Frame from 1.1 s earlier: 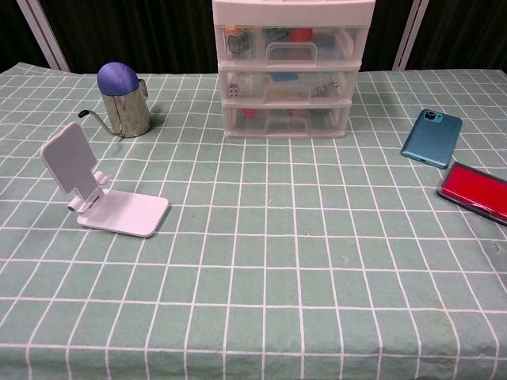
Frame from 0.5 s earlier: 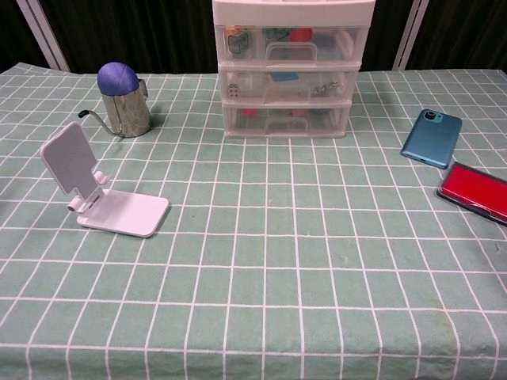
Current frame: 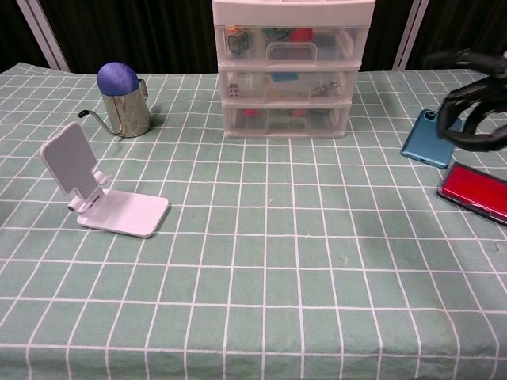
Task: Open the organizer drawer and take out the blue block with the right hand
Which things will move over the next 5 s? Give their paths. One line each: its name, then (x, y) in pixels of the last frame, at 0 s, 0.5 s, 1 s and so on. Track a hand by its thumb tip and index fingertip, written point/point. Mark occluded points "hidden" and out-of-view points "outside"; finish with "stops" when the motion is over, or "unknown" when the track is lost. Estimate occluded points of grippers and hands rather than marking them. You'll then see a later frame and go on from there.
blue and white block: (284, 80) (284, 80) (284, 80) (282, 79) (280, 83) (280, 89) (280, 92) (280, 92) (283, 111) (284, 116) (283, 116)
clear plastic drawer: (286, 81) (286, 81) (286, 81) (284, 80) (282, 83) (282, 89) (283, 91) (283, 91) (286, 108) stops
right robot hand: (424, 61)/(440, 131) (314, 91)/(322, 123) (277, 95)/(283, 114) (262, 95)/(272, 110) (259, 100)/(271, 116) (270, 94)/(287, 122) (289, 76)/(312, 121) (302, 89)/(321, 120) (311, 114)/(336, 132) (321, 82)/(335, 111) (329, 88)/(286, 45)

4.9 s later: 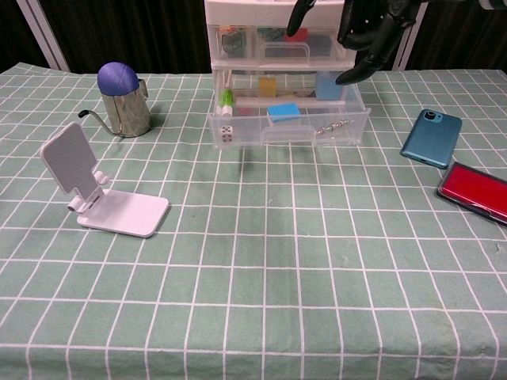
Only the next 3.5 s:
blue and white block: (284, 116) (283, 116) (283, 116) (282, 116) (269, 85) (270, 191) (273, 239) (273, 239)
right robot hand: (337, 82)/(290, 34) (299, 113)/(271, 87) (297, 122)/(271, 99) (287, 124)/(270, 108) (274, 94)/(255, 72) (280, 200)/(251, 180) (295, 218)/(220, 154) outside

